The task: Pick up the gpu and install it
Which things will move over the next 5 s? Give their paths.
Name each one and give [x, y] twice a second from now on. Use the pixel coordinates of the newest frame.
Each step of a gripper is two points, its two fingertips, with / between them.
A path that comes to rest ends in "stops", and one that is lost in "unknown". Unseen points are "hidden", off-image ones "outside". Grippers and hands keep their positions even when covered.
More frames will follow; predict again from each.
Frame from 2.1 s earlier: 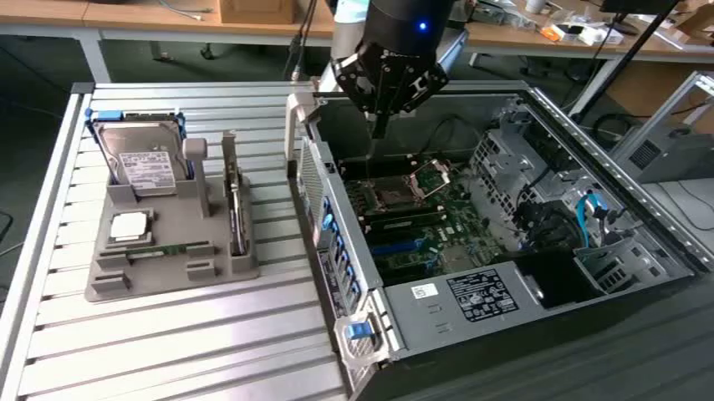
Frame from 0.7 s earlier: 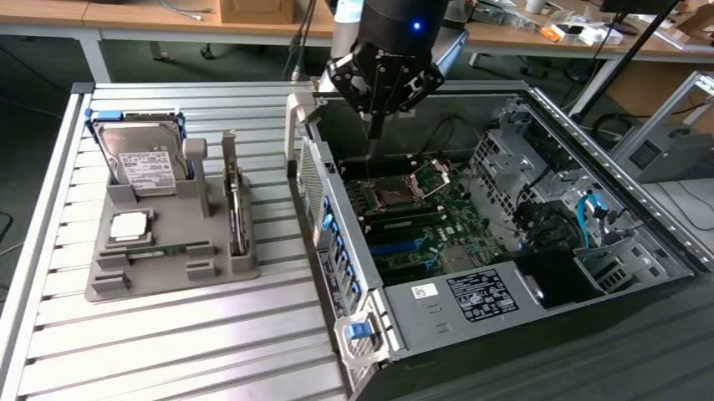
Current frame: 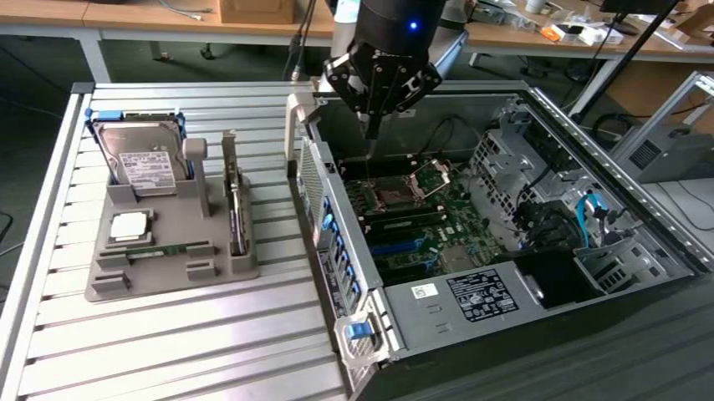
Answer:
gripper: [369, 133]/[369, 133] [367, 133]/[366, 133] [364, 134]/[364, 134] [362, 134]/[361, 134] [360, 134]/[359, 134] [357, 134]/[357, 134] [355, 134]/[354, 134] [352, 134]/[352, 134] [348, 134]/[347, 134] stops

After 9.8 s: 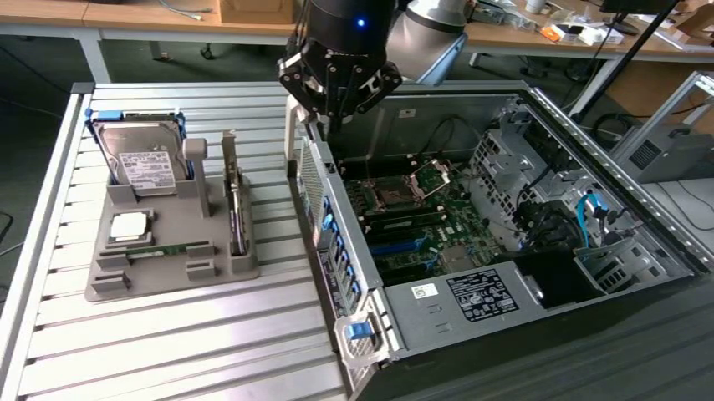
gripper: [331, 135]/[331, 135] [330, 135]/[329, 135] [329, 136]/[328, 136] [328, 136]/[327, 136] [327, 136]/[326, 136] [326, 136]/[326, 136] [325, 136]/[325, 136] [324, 136]/[323, 136] [322, 136]/[322, 136] stops

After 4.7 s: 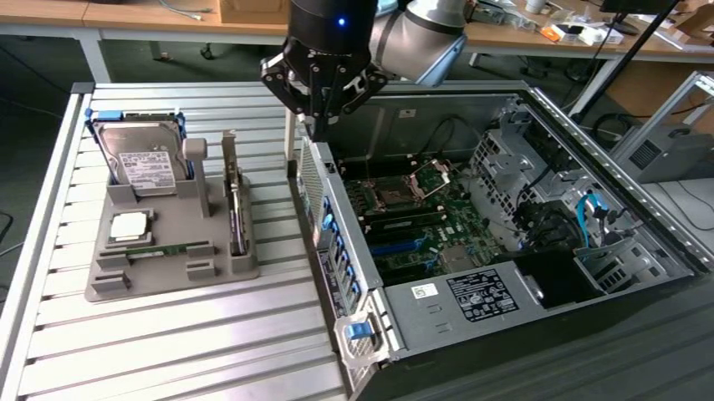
gripper: [319, 136]/[318, 136] [316, 136]/[315, 136] [314, 136]/[313, 136] [312, 136]/[312, 136] [311, 136]/[310, 136] [309, 137]/[309, 137] [307, 137]/[307, 137] [306, 137]/[305, 137] stops

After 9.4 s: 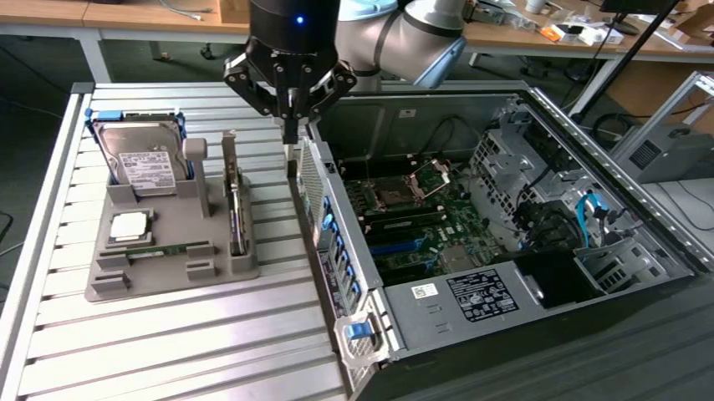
gripper: [290, 138]/[289, 138] [288, 138]/[288, 138] [287, 138]/[287, 138] [286, 138]/[285, 138] [284, 138]/[283, 138] [281, 138]/[280, 138] [278, 138]/[277, 138] [275, 139]/[274, 139] [272, 139]/[271, 139] stops

